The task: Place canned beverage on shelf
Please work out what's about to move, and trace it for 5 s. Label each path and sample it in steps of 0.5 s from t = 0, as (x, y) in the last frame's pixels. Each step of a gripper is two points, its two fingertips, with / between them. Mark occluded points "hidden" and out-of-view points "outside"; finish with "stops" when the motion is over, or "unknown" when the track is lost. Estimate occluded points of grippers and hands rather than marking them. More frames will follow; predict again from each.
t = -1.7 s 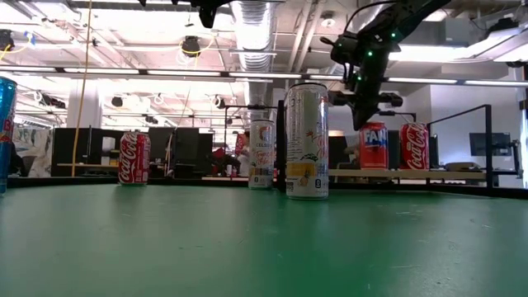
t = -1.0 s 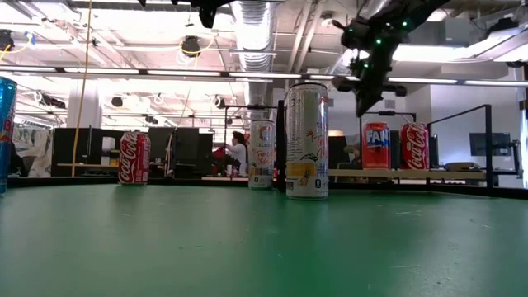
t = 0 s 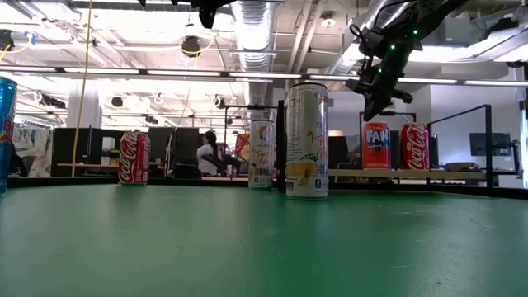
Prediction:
robot's left gripper: outside outside outside outside outside outside outside outside (301, 9)/(300, 6) (304, 32)/(299, 11) (163, 62)/(140, 33)
robot's right gripper: (364, 119)/(365, 119) (362, 119)/(362, 119) (356, 125)/(356, 125) (360, 127)/(361, 127) (364, 129)/(365, 129) (365, 118)/(366, 118) (362, 51)/(362, 51) outside outside outside outside

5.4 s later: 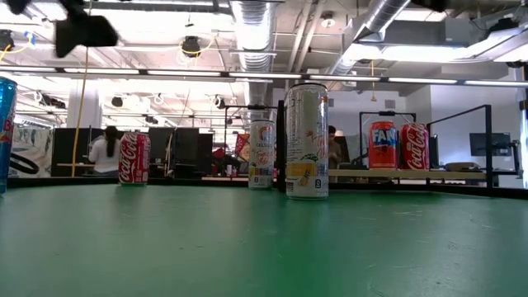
blue and silver Red Bull can: (2, 134) (2, 134) (2, 134) (96, 86) (203, 59) (296, 81) (330, 110) (325, 128) (322, 131) stops
robot's left gripper: (56, 54)/(14, 12) (27, 89)/outside (3, 105)/outside (46, 78)/(22, 55) (228, 9)/outside (302, 65)/(305, 54) (315, 105)/(321, 99) (307, 110)/(313, 104) (302, 114)/(306, 108) stops
robot's right gripper: outside outside outside outside outside (390, 13)/(390, 14) (384, 52)/(384, 52) (355, 108)/(356, 109) (340, 133)/(340, 133) (330, 128)/(330, 128) (331, 135)/(331, 136)

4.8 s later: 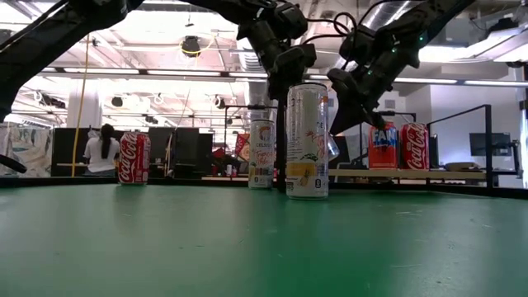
robot's left gripper: (302, 113)/(307, 107) (306, 111)/(310, 105) (309, 110)/(314, 103) (313, 107)/(317, 101) (311, 108)/(316, 102) (310, 105)/(315, 99) (306, 72)/(311, 64) (235, 42)/(238, 35) (192, 64)/(196, 55) (184, 66)/(188, 56) (183, 67)/(187, 57)
robot's right gripper: (331, 133)/(331, 133) (331, 135)/(331, 136) (331, 135)/(331, 136) (331, 135)/(331, 136) (331, 135)/(332, 135) (345, 90)/(345, 90) (342, 62)/(343, 63) (316, 60)/(321, 75) (310, 95)/(319, 106) (305, 110)/(314, 117) (314, 114)/(326, 117)

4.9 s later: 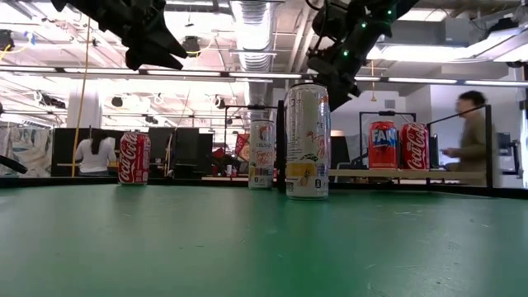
robot's left gripper: (183, 67)/(187, 57) (183, 67)/(187, 57) (183, 67)/(188, 57) (183, 67)/(188, 57) (183, 67)/(187, 58) (183, 68)/(187, 58) (183, 67)/(187, 58) (177, 75)/(181, 66) (178, 73)/(179, 66) (173, 78)/(172, 70) (170, 81)/(171, 72)
robot's right gripper: (311, 113)/(322, 116) (329, 118)/(344, 122) (334, 120)/(350, 122) (334, 121)/(350, 123) (333, 122)/(349, 124) (329, 120)/(352, 124) (307, 74)/(327, 83) (291, 35)/(301, 57) (311, 29)/(312, 56) (308, 75)/(308, 93) (309, 79)/(309, 94)

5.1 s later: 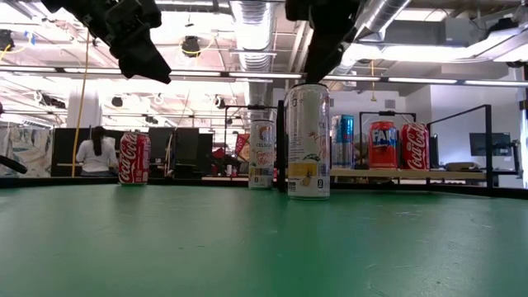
white Celsius can: (309, 141) (309, 141) (309, 141) (309, 141) (309, 141) (309, 141) (309, 141) (309, 141) (309, 137) (313, 119) (313, 116)
robot's left gripper: (171, 81)/(171, 72) (174, 79)/(175, 71) (174, 78)/(176, 70) (174, 77)/(176, 69) (162, 36)/(159, 22) (149, 63)/(146, 46) (148, 87)/(145, 72) (142, 101)/(140, 87) (145, 95)/(141, 82) (146, 96)/(144, 83) (148, 92)/(147, 79)
robot's right gripper: (311, 73)/(310, 89) (313, 64)/(308, 80) (313, 70)/(307, 87) (315, 71)/(306, 86) (318, 74)/(307, 87) (315, 76)/(304, 87) (323, 86)/(308, 100) (318, 94)/(304, 106) (315, 102)/(305, 113) (312, 75)/(318, 87) (307, 84)/(323, 93)

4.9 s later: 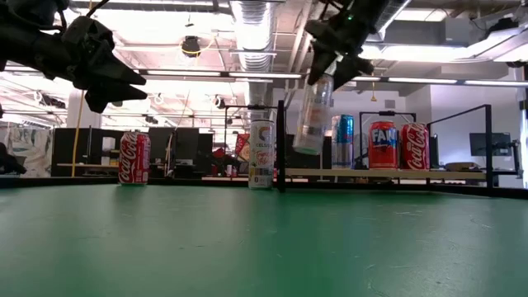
white Celsius can: (314, 114) (308, 125) (305, 132) (304, 134) stops
robot's right gripper: (310, 83)/(326, 93) (302, 99)/(316, 104) (300, 107)/(314, 111) (298, 111)/(312, 116) stops

